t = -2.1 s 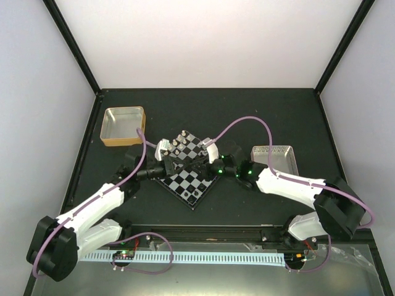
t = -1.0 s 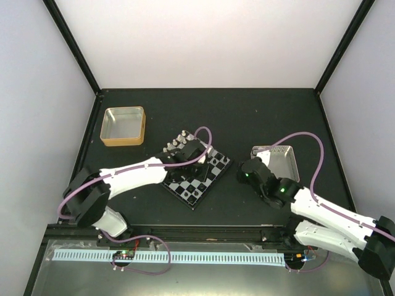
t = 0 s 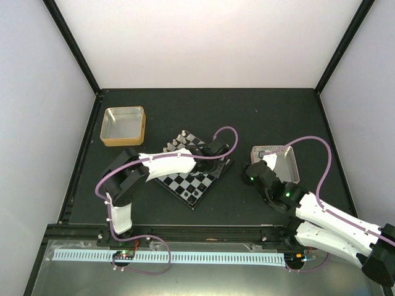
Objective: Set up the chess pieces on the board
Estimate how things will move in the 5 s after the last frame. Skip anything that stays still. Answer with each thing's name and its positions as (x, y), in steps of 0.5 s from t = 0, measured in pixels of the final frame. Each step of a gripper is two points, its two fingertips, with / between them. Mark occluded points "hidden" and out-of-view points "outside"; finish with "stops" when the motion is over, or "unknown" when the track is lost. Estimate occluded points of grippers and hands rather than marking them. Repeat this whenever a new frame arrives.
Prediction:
left gripper: (220, 168)/(217, 173) (220, 168)/(217, 173) (220, 168)/(216, 174) (214, 161)/(210, 168) (200, 160)/(197, 167) (199, 160)/(196, 167) (199, 160)/(196, 167) (201, 159)/(198, 166) (210, 163)/(207, 170) (210, 164)/(207, 171) (205, 161)/(202, 168)
right gripper: (244, 165)/(243, 179) (244, 165)/(242, 179) (243, 165)/(241, 179) (240, 165)/(238, 179) (231, 165)/(230, 178) (231, 165)/(230, 178) (231, 165)/(230, 178) (234, 163)/(233, 177) (239, 163)/(237, 176) (239, 163)/(237, 176) (233, 161)/(232, 174)

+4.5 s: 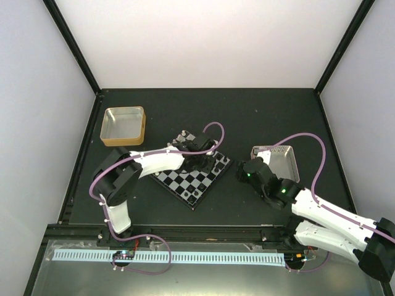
tall black chess piece: hidden hidden hidden (197, 165) hidden hidden hidden hidden (190, 162) (191, 159) (192, 159)
left gripper: (210, 164)/(207, 171) (205, 161)/(201, 168) (199, 157)/(196, 166) (188, 152)/(186, 162) (165, 143)/(164, 159) (161, 142)/(161, 161) (162, 142)/(162, 161) (168, 145)/(167, 162) (182, 151)/(178, 163) (188, 154)/(186, 160) (191, 156)/(191, 160)
right gripper: (239, 163)/(237, 176) (233, 161)/(232, 174) (227, 159)/(226, 172) (215, 158)/(216, 171) (191, 161)/(194, 172) (190, 163)/(194, 172) (192, 165)/(194, 171) (191, 164)/(193, 168) (189, 160)/(190, 164) stops

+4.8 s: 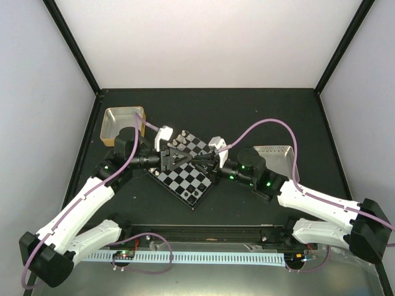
tall black chess piece: (192, 159) (191, 159) (190, 159) (197, 166) hidden hidden hidden hidden (206, 180) stops
left gripper: (191, 156)/(191, 160) (191, 157)/(191, 159) (189, 155)/(188, 158) (196, 163)/(195, 167) (205, 177)/(203, 180) (207, 177)/(204, 181) (207, 177)/(204, 181) (194, 167)/(191, 176) (177, 155)/(175, 169) (167, 149)/(166, 165) (164, 149)/(163, 165)
right gripper: (192, 159)/(192, 162) (191, 159)/(190, 164) (199, 156)/(196, 164) (221, 155)/(221, 167) (233, 158)/(232, 172) (232, 158)/(231, 172) (232, 158)/(231, 172) (220, 157)/(221, 170) (204, 156)/(206, 168) (196, 157)/(199, 168) (194, 160)/(199, 170)

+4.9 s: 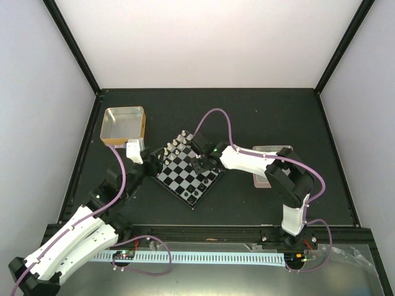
left gripper: (164, 149)/(163, 165) (165, 149)/(164, 165) (169, 151)/(167, 166) (170, 151)/(168, 167) (173, 153)/(170, 168) (184, 153)/(180, 163) (191, 154)/(189, 161) (193, 157)/(191, 162) (194, 160)/(193, 164) (193, 160)/(192, 163) (204, 165)/(202, 168)
right gripper: (194, 160)/(199, 170) (194, 160)/(198, 170) (196, 163)/(198, 169) (196, 164)/(198, 169) (196, 162)/(198, 166) (194, 160)/(195, 164) (193, 159)/(193, 165) (195, 159)/(194, 167) (197, 159)/(194, 169) (206, 158)/(206, 169) (233, 157)/(232, 170)

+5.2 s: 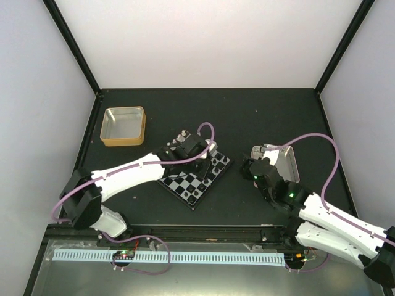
left gripper: (209, 167)/(207, 170) (212, 173)/(210, 177) (213, 173)/(210, 177) (213, 172)/(209, 177) (212, 162)/(207, 169) (186, 154)/(183, 168) (171, 151)/(170, 169) stops
right gripper: (244, 156)/(241, 171) (246, 160)/(243, 175) (245, 160)/(242, 175) (245, 160)/(242, 175) (240, 160)/(237, 175) (213, 155)/(214, 168) (195, 155)/(198, 166) (187, 157)/(191, 166) stops

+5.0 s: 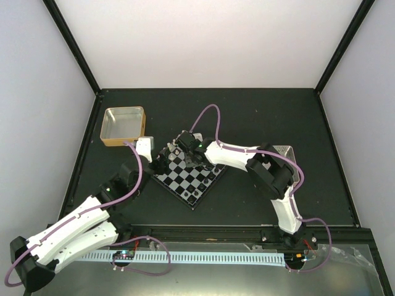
left gripper: (169, 152)/(169, 169) (169, 152)/(169, 169) (167, 153)/(167, 170) (167, 153)/(167, 170) (167, 153)/(167, 170) (167, 153)/(168, 169) (178, 153)/(177, 164) (188, 153)/(186, 160) (194, 158)/(193, 161) (194, 157)/(193, 160) (191, 159)/(190, 162)
right gripper: (190, 158)/(193, 166) (186, 154)/(190, 160) (188, 156)/(191, 163) (189, 159)/(192, 165) (191, 162)/(194, 167) (194, 165)/(195, 169) (190, 161)/(191, 165) (189, 159)/(189, 162) (193, 160)/(192, 165) (197, 154)/(189, 169) (207, 152)/(207, 166)

